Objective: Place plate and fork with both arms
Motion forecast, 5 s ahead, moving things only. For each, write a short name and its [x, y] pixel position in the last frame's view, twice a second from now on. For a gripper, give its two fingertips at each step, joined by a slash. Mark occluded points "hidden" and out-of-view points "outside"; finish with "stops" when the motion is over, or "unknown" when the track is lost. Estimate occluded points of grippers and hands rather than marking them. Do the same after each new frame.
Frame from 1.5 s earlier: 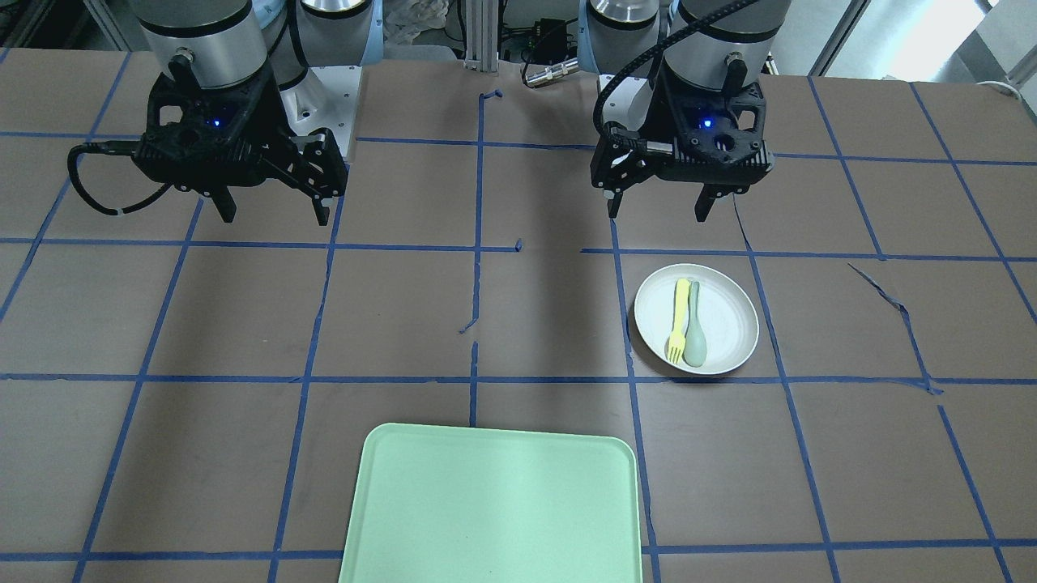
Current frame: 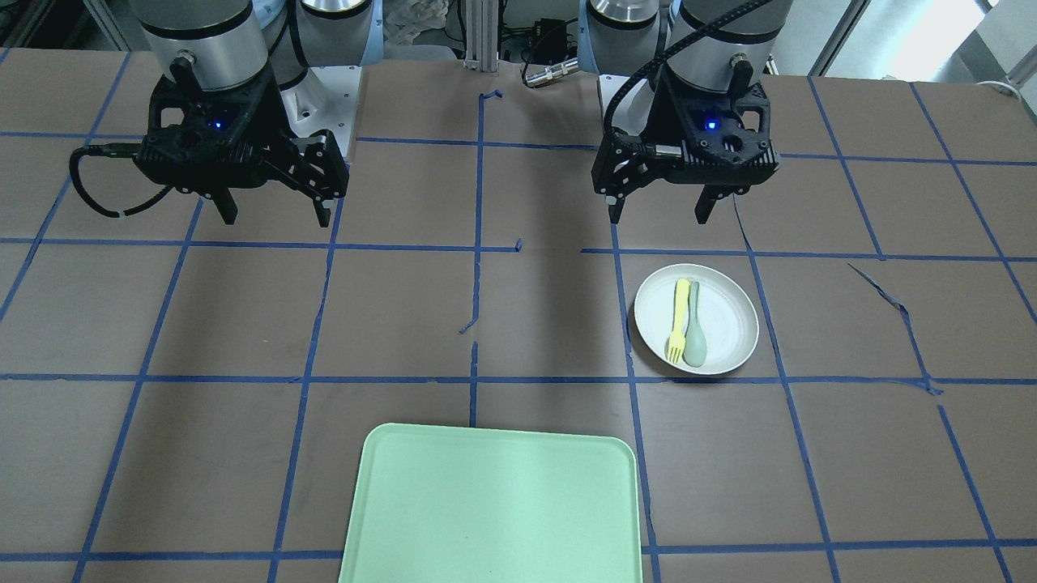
white round plate: [695, 319] [695, 319] [695, 319] [695, 319] [695, 319] [692, 324] [681, 343] [670, 362] [627, 404] [576, 452] [525, 500]
yellow plastic fork: [679, 319] [679, 319] [679, 319] [679, 319] [679, 319] [675, 324] [663, 343] [651, 362] [609, 405] [559, 454] [509, 502]
pale green spoon: [695, 325] [695, 325] [695, 325] [695, 325] [695, 325] [692, 331] [680, 348] [668, 366] [627, 407] [577, 454] [528, 501]
robot's left gripper: [696, 218]/[617, 217] [697, 219]/[618, 218] [717, 231]/[640, 231] [791, 287]/[728, 283] [772, 316]/[721, 309] [759, 321]/[721, 316] [746, 322]/[741, 321] [738, 348]/[735, 348] [685, 420]/[683, 419] [609, 489]/[606, 488] [579, 514]/[576, 514]

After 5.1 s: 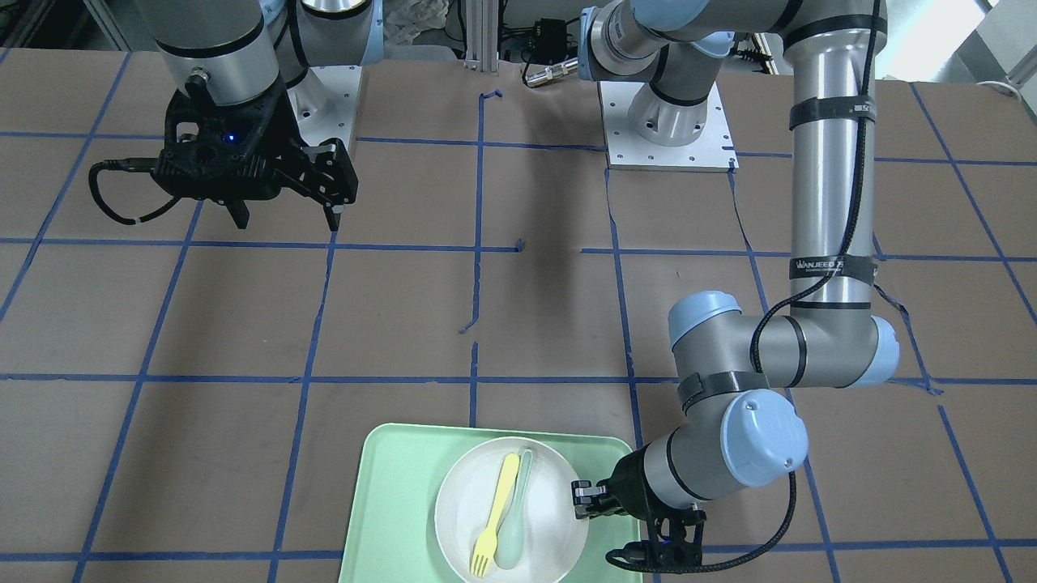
robot's left gripper: [580, 511]/[576, 511] [667, 478]/[618, 479] [753, 376]/[680, 382] [749, 245]/[672, 250] [719, 210]/[645, 213] stops
robot's right gripper: [334, 227]/[251, 224] [334, 227]/[251, 225] [334, 230]/[251, 227] [343, 239]/[260, 237] [445, 336]/[363, 334] [507, 447]/[431, 437] [522, 490]/[458, 477] [525, 489]/[478, 479] [523, 487]/[483, 479] [516, 487]/[489, 481] [510, 486]/[495, 483]

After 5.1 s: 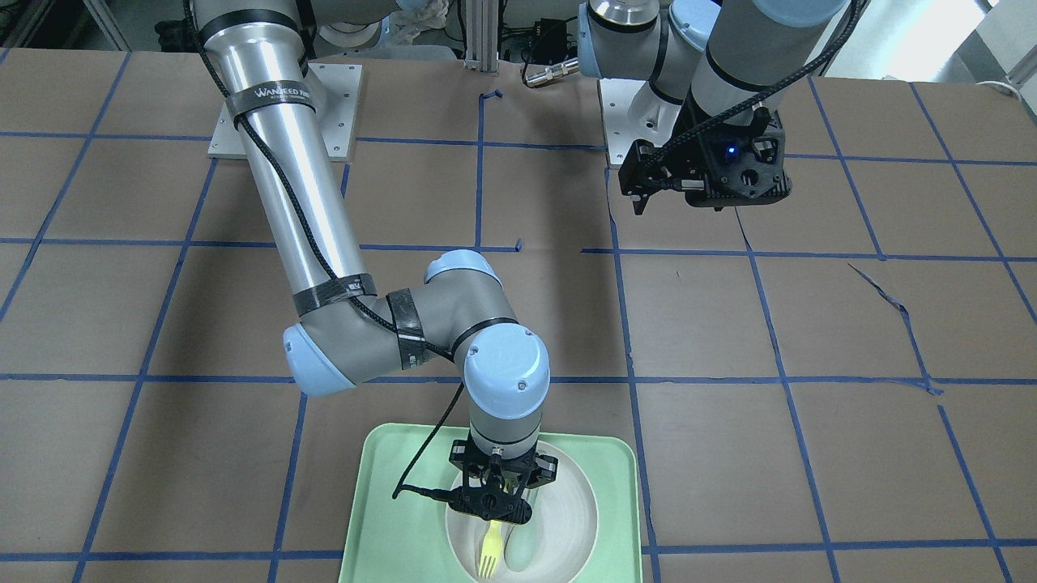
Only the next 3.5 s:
yellow plastic fork: [501, 515] [465, 509] [429, 503] [411, 499] stops
robot's right gripper: [510, 486]/[495, 483] [486, 473]/[471, 471] [425, 466]/[409, 466] [422, 462]/[401, 462] [407, 428]/[337, 427] [322, 303]/[241, 299] [305, 219]/[218, 215] [307, 212]/[219, 209]

